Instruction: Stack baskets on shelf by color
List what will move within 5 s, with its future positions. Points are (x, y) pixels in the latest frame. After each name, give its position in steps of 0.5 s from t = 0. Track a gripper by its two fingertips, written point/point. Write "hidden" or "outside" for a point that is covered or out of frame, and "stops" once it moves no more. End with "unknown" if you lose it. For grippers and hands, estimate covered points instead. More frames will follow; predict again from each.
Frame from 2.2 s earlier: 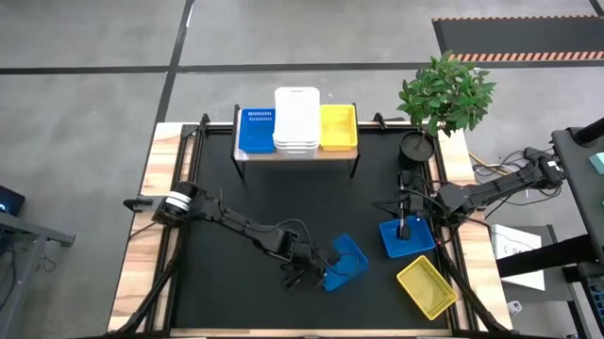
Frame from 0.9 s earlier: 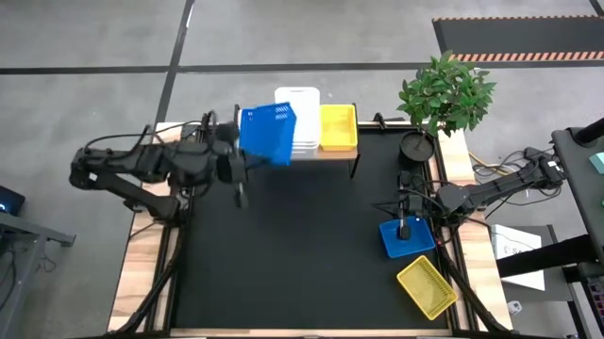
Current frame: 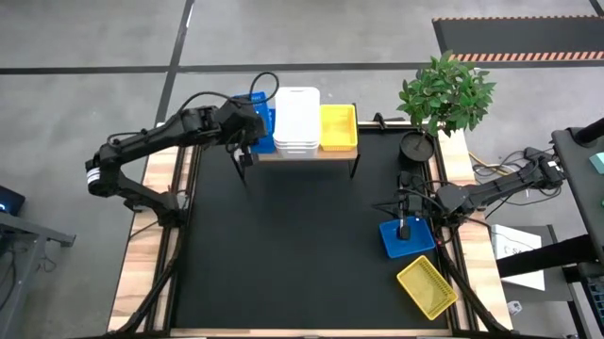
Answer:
blue perforated basket: (251, 120) (255, 124) (257, 127) stops
left gripper: (265, 136)/(264, 133) (269, 140)/(268, 137) (270, 143)/(270, 140) (270, 146)/(266, 140) (267, 147)/(260, 140) (267, 163)/(262, 157) (277, 207)/(277, 204) (282, 218)/(282, 216) (272, 206)/(271, 203) (259, 188)/(258, 186) (248, 175)/(247, 173)
right gripper: (371, 205)/(371, 203) (371, 205)/(371, 203) (371, 205)/(371, 203) (370, 206)/(370, 204) (370, 206)/(370, 204) (370, 205)/(370, 203) (371, 202)/(371, 200) (371, 201)/(371, 199) (359, 219)/(361, 195) (364, 228)/(374, 202) (374, 232)/(385, 215)

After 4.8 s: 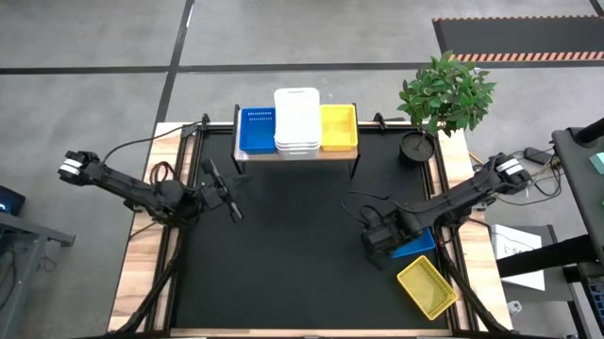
blue plastic basket: (407, 236) (407, 236) (354, 234) (315, 202) (283, 149) (257, 108) (253, 118) (255, 124) (255, 127) stops
left gripper: (252, 177)/(251, 175) (242, 172)/(241, 170) (238, 174)/(237, 172) (234, 173)/(232, 171) (230, 170)/(228, 169) (224, 167)/(223, 165) (216, 161)/(214, 159) (217, 162)/(215, 160) (224, 167)/(222, 165) (235, 163)/(233, 161) (249, 153)/(247, 151)
right gripper: (370, 232)/(385, 208) (379, 233)/(385, 226) (341, 237)/(345, 233) (308, 213)/(311, 210) (280, 168)/(281, 165) (254, 135)/(255, 132) (243, 143)/(244, 140) (243, 146)/(245, 141) (245, 158)/(251, 147) (262, 171)/(271, 153) (283, 183)/(293, 163)

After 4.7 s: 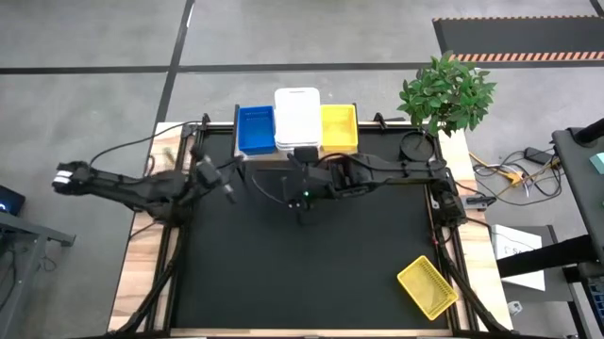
left gripper: (243, 157)/(241, 155) (253, 149)/(251, 148) (253, 146)/(251, 144) (251, 144)/(249, 142) (250, 144)/(248, 142) (250, 144)/(248, 142) (251, 150)/(249, 148) (252, 165)/(251, 162) (253, 173)/(253, 170) (255, 180)/(255, 177) (256, 183)/(256, 180)
right gripper: (277, 177)/(288, 156) (286, 187)/(297, 167) (288, 189)/(297, 169) (288, 189)/(297, 169) (288, 191)/(298, 171) (289, 193)/(298, 173) (291, 200)/(301, 181) (296, 214)/(306, 196) (342, 245)/(357, 229) (398, 281)/(419, 266) (423, 295)/(442, 282)

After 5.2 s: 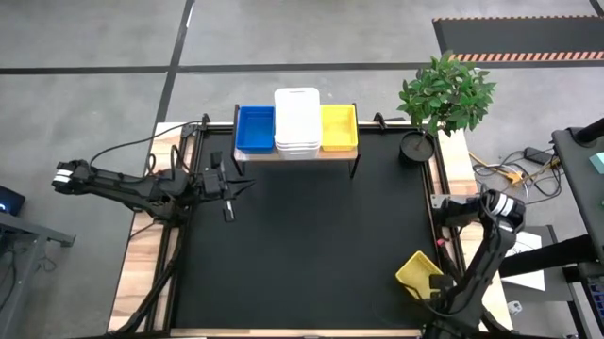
yellow plastic basket: (426, 282) (425, 282) (427, 281) (422, 278) (421, 277) (416, 270) (398, 244) (381, 219) (363, 151) (358, 117) (349, 114)
right gripper: (425, 294)/(442, 282) (426, 290)/(438, 283) (430, 287)/(434, 284) (427, 284)/(431, 282) (424, 281)/(428, 281) (411, 276)/(415, 276) (397, 251)/(401, 251) (383, 227)/(387, 227) (362, 155)/(365, 154) (355, 121)/(358, 119) (346, 119)/(349, 117)

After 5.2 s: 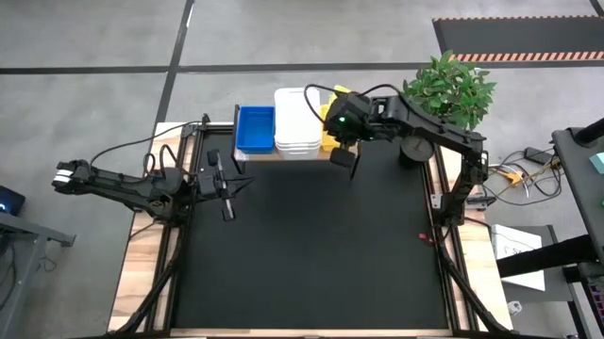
left gripper: (255, 180)/(255, 177) (255, 180)/(255, 177) (255, 180)/(255, 177) (245, 192)/(245, 190) (236, 205)/(236, 202) (233, 211)/(233, 208) stops
right gripper: (340, 121)/(343, 119) (334, 129)/(337, 127) (331, 132)/(339, 126) (328, 168)/(336, 156) (325, 205)/(332, 187) (339, 213)/(345, 198) (365, 202)/(367, 196) (378, 198)/(378, 196) stops

